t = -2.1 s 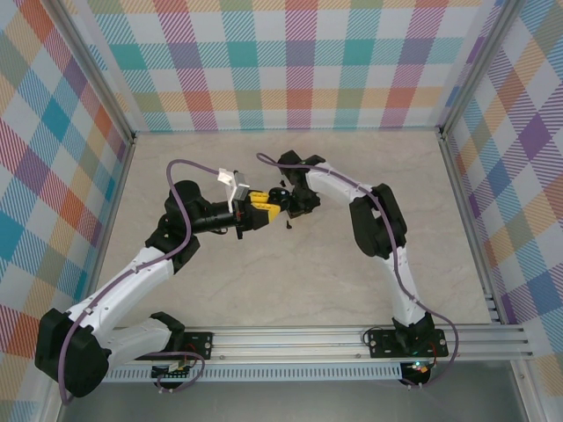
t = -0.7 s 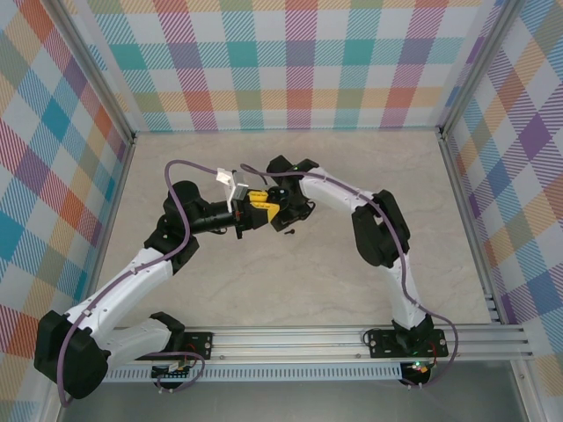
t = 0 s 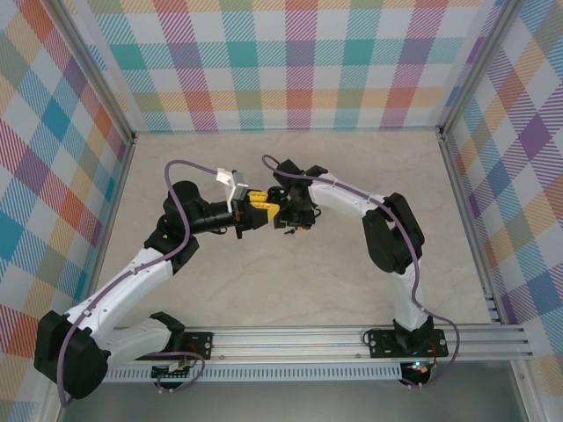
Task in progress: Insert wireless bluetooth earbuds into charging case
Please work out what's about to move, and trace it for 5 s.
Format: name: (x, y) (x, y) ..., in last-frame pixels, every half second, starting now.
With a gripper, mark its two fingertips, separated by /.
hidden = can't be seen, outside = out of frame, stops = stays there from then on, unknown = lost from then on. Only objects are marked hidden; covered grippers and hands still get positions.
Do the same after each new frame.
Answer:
black wireless earbud: (289, 232) (289, 232) (288, 232) (287, 232) (287, 233) (287, 233) (290, 233) (299, 235) (307, 236) stops
robot's right gripper: (282, 226)/(297, 226) (281, 227)/(296, 228) (281, 232)/(296, 233) (282, 228)/(294, 228) (287, 230)/(294, 229) (287, 229)/(295, 228) (287, 229)/(294, 228) (290, 228)/(294, 227) (306, 229)/(310, 227) (312, 233)/(317, 231) (307, 233)/(318, 229)

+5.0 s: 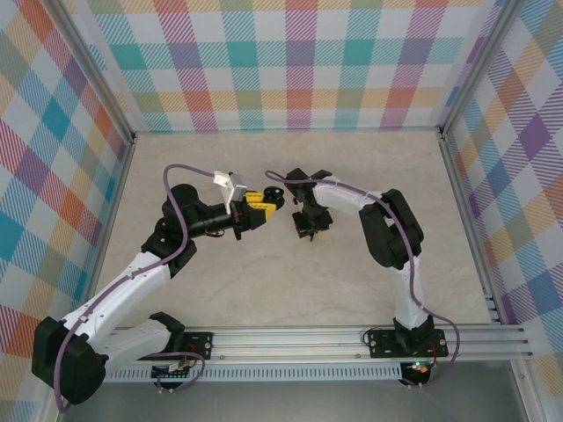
black round charging case: (274, 198) (274, 198) (274, 199) (273, 199) (270, 200) (268, 207) (276, 209) (285, 208) (291, 206) stops
robot's left gripper: (270, 199)/(272, 204) (270, 200)/(272, 205) (270, 200)/(272, 205) (269, 200)/(272, 204) (265, 200)/(268, 204) (264, 209)/(267, 211) (273, 212)/(276, 214) (283, 211)/(285, 215) (290, 208)/(292, 213) stops
robot's right gripper: (307, 233)/(318, 229) (309, 233)/(318, 230) (311, 235)/(319, 232) (312, 234)/(316, 232) (319, 231)/(323, 230) (319, 213)/(323, 212) (313, 200)/(316, 199) (304, 197)/(308, 195) (298, 200)/(302, 197) stops

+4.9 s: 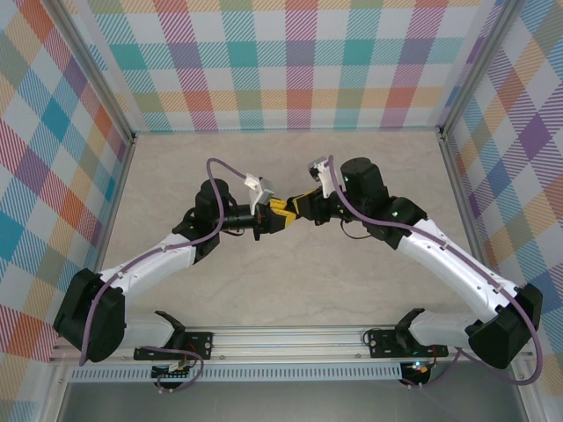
robot's right gripper: (297, 198)/(301, 196) (295, 198)/(299, 196) (295, 201)/(300, 198) (290, 204)/(299, 197) (301, 192)/(318, 184) (322, 190)/(340, 185) (308, 201)/(323, 197) (301, 202)/(313, 197) (303, 197)/(315, 191) (322, 199)/(340, 196) (329, 208)/(348, 206)

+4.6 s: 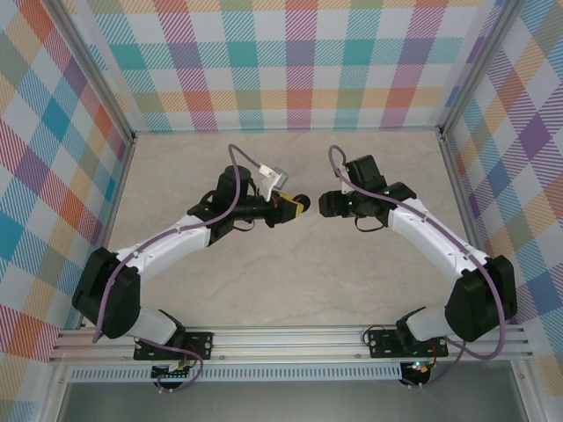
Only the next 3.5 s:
black round charging case: (301, 203) (299, 213) (297, 222) (296, 232) stops
robot's left gripper: (298, 204)/(301, 207) (296, 223)/(300, 223) (295, 233)/(299, 233) (289, 235)/(303, 235) (262, 220)/(282, 224) (194, 204)/(223, 206) (170, 208)/(200, 209) (182, 205)/(212, 208)
robot's right gripper: (325, 204)/(344, 201) (329, 208)/(348, 206) (328, 211)/(347, 209) (329, 212)/(348, 209) (346, 211)/(367, 208) (382, 202)/(406, 203) (393, 200)/(416, 203) (386, 203)/(410, 205)

